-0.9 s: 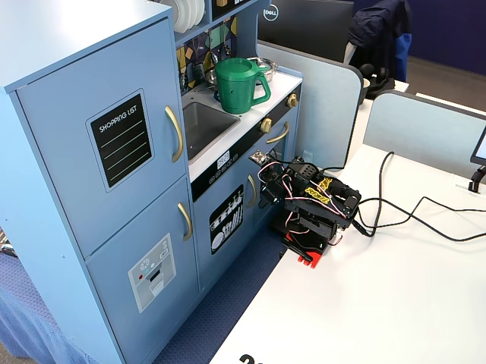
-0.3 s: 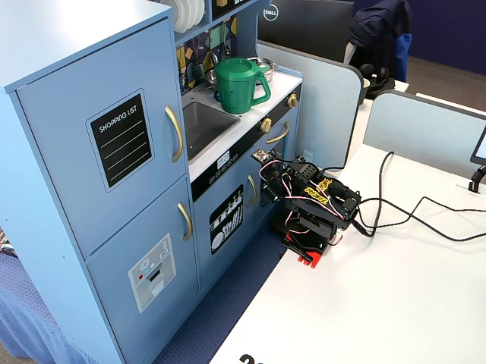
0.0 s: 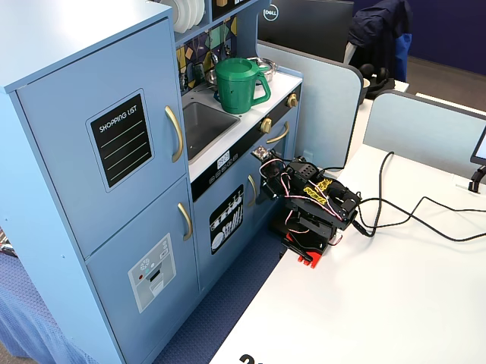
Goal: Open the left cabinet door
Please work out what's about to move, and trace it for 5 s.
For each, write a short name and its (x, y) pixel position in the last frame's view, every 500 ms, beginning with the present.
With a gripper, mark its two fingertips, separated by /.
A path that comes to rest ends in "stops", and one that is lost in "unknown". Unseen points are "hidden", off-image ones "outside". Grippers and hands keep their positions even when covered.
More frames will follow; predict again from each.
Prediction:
blue cabinet door with shopping list: (116, 136) (116, 136) (116, 136) (116, 136) (116, 136) (116, 136) (116, 136) (116, 136) (123, 139) (129, 143) (131, 145)
black robot gripper: (259, 202)/(256, 203) (236, 166)/(234, 168) (229, 144)/(226, 151) (222, 121)/(218, 133) (208, 130)/(206, 145) (196, 138)/(195, 153) (186, 144)/(185, 159) (175, 145)/(174, 161) (177, 155)/(179, 174) (194, 158)/(198, 180) (204, 155)/(206, 176)

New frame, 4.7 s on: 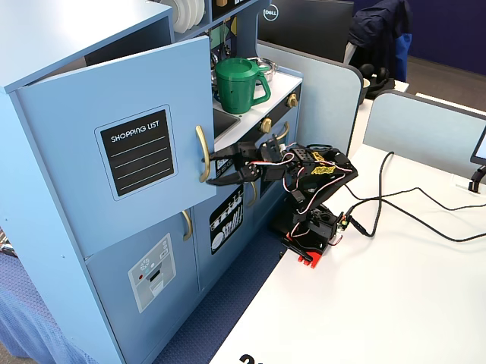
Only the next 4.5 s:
blue cabinet door with shopping list: (131, 145) (131, 144) (131, 144) (135, 148) (140, 156) (142, 162) stops
black robot gripper: (202, 159)/(206, 182) (205, 152)/(207, 172) (208, 146)/(208, 162) (200, 148)/(200, 168) (207, 168)/(211, 189) (215, 178)/(220, 198) (218, 149)/(217, 164) (249, 199)/(246, 202) (255, 203)/(252, 205) (260, 206)/(257, 207)

